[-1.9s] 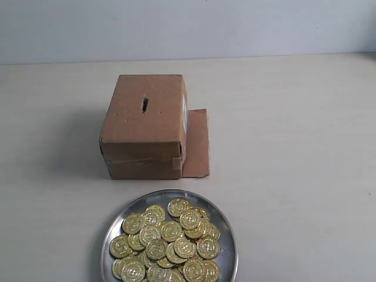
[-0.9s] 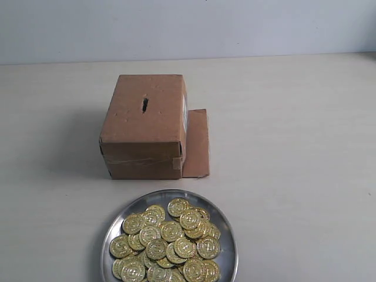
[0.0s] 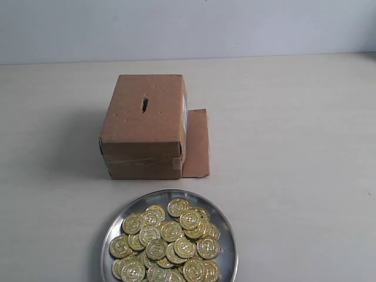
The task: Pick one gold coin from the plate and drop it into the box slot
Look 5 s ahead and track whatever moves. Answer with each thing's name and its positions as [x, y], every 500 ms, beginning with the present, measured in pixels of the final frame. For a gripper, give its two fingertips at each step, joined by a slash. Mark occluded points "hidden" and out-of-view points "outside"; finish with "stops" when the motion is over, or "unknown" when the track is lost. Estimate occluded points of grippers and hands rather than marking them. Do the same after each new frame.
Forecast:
robot's right gripper: outside outside [305, 15]/[305, 15] [251, 40]/[251, 40] [251, 48]/[252, 48] [279, 21]/[280, 21] [249, 51]/[249, 51] [191, 221]/[191, 220] [163, 252]/[176, 222] [161, 221]/[179, 199] [166, 219]/[188, 203]

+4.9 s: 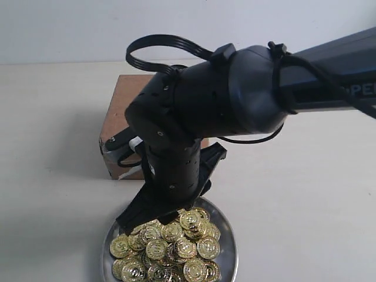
robot's right gripper: [165, 220]/[187, 202] [165, 224]/[189, 210] [170, 217]/[200, 202] [167, 218]/[197, 204] [167, 220]/[198, 206] [169, 218]/[199, 204] [172, 222]/[200, 208] [171, 221]/[200, 210] [174, 223]/[202, 213] stops

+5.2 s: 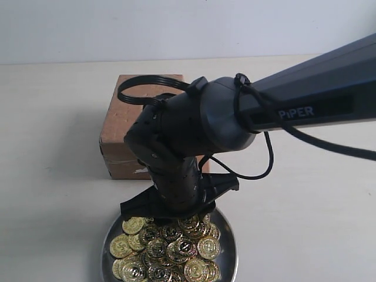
gold coin: [189, 221] [183, 221] [182, 216] [172, 209] [154, 218] hidden hidden hidden hidden hidden hidden
robot's left gripper: outside outside outside outside outside outside outside [10, 211]/[12, 206] [62, 203]/[71, 187] [104, 191]/[111, 174] [111, 199]/[118, 186]
robot's right gripper: [172, 224]/[199, 217] [166, 221]/[190, 215] [166, 215]/[190, 209] [155, 210]/[181, 203] [135, 220]/[162, 208] [142, 226]/[168, 211] [140, 224]/[162, 200] [151, 226]/[167, 195] [155, 226]/[167, 193] [155, 226]/[166, 192] [150, 209]/[157, 175]

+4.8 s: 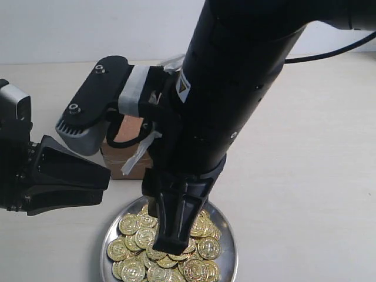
robot's left gripper: [105, 197]/[112, 181] [119, 193]/[127, 181] [125, 185]/[132, 170] [144, 186]/[152, 173] [145, 186]/[153, 172] [146, 184]/[153, 171] [147, 181]/[152, 172] [148, 178]/[150, 176] [149, 177]/[149, 177] [142, 149]/[143, 148] [123, 83]/[124, 82]
robot's right gripper: [155, 218]/[164, 184] [148, 207]/[155, 173] [147, 208]/[153, 174] [146, 207]/[152, 173] [141, 203]/[148, 169] [135, 198]/[143, 164] [134, 196]/[141, 163] [133, 195]/[141, 163] [136, 197]/[152, 146] [147, 162]/[163, 130] [159, 151]/[160, 151]

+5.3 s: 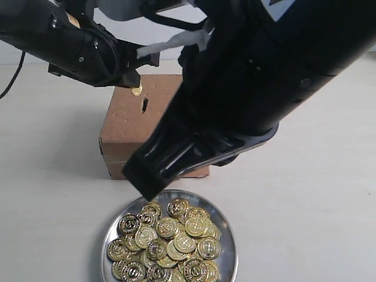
gold coin: [136, 87] [139, 92] [142, 98] [146, 106] hidden hidden hidden hidden hidden hidden hidden
robot's left gripper: [138, 83]/[139, 83] [146, 89]/[147, 89] [144, 93]/[145, 93] [150, 103]/[151, 103] [130, 103]/[172, 100] [117, 64]/[174, 68] outside outside outside outside outside
robot's right gripper: [170, 163]/[170, 163] [171, 162]/[172, 162] [175, 166]/[175, 166] [177, 167]/[177, 167] [181, 163]/[181, 163] [182, 162]/[182, 162] outside [201, 71]/[201, 71] [217, 54]/[217, 54] outside outside

